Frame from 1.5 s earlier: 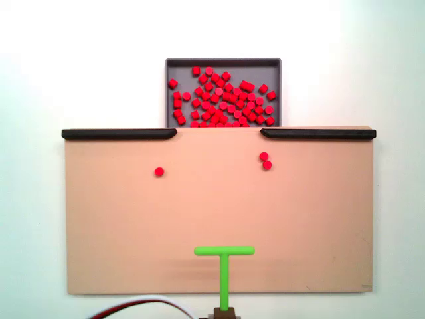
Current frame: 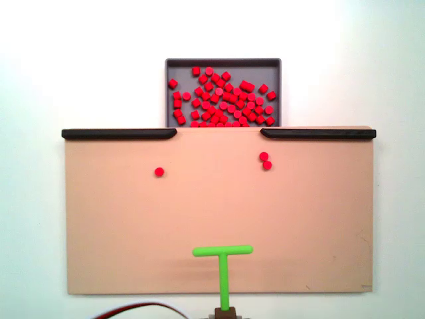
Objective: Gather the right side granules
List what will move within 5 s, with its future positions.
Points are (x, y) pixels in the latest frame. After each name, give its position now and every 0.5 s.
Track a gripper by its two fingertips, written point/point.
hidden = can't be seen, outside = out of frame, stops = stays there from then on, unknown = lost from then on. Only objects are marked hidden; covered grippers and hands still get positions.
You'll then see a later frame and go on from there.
red cylindrical granule: (264, 156) (264, 156) (264, 156) (264, 156) (264, 156) (264, 156) (264, 156) (256, 155) (238, 153) (219, 151) (212, 151)
red cylindrical granule: (267, 165) (267, 165) (267, 165) (267, 165) (267, 165) (267, 165) (267, 165) (255, 163) (237, 162) (219, 160) (211, 159)
green T-shaped pusher with brown handle: (224, 282) (235, 284) (247, 286) (261, 280) (284, 245) (307, 209) (309, 188) (290, 176) (277, 175) (267, 176) (255, 205)
robot gripper: (212, 316)/(239, 316) (227, 317)/(254, 316) (243, 318)/(268, 315) (262, 310)/(286, 305) (297, 270)/(312, 258) (331, 229)/(339, 210) (335, 206)/(341, 186) (315, 193)/(320, 172) (301, 192)/(307, 171) (291, 193)/(296, 172) (265, 227)/(279, 213)

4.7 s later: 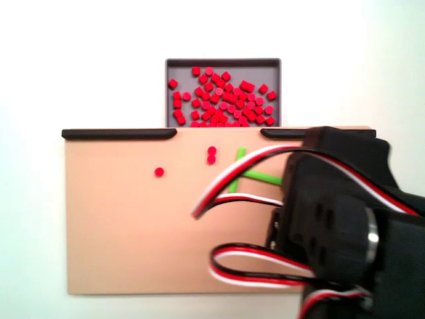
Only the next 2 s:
green T-shaped pusher with brown handle: (262, 177) (251, 223) (231, 267) (215, 279) (223, 277)
robot gripper: (286, 194)/(292, 173) (251, 248)/(270, 240) (212, 297)/(241, 301) (199, 310)/(227, 313) (209, 308)/(237, 310)

